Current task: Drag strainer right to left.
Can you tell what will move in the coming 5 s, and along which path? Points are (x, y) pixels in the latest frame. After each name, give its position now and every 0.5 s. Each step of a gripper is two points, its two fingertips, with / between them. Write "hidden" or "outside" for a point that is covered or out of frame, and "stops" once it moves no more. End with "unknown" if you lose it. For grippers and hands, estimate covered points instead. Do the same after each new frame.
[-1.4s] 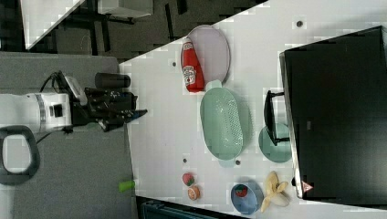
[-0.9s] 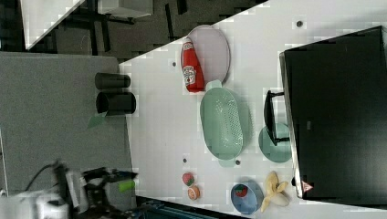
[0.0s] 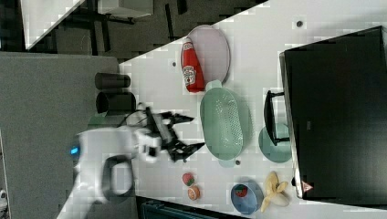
green oval strainer: (224, 123) (224, 123) (224, 123) (223, 123) (214, 126) (204, 128) (194, 130) (183, 132) (174, 131) (165, 130) (163, 130)
black robot gripper: (194, 119)/(205, 143) (206, 118)/(214, 143) (217, 118)/(223, 142) (226, 118)/(230, 141) (214, 120)/(217, 142) (202, 121)/(205, 143) (191, 123)/(193, 144) (181, 125)/(183, 145) (173, 123)/(175, 144) (165, 121)/(167, 144) (157, 126)/(159, 147)

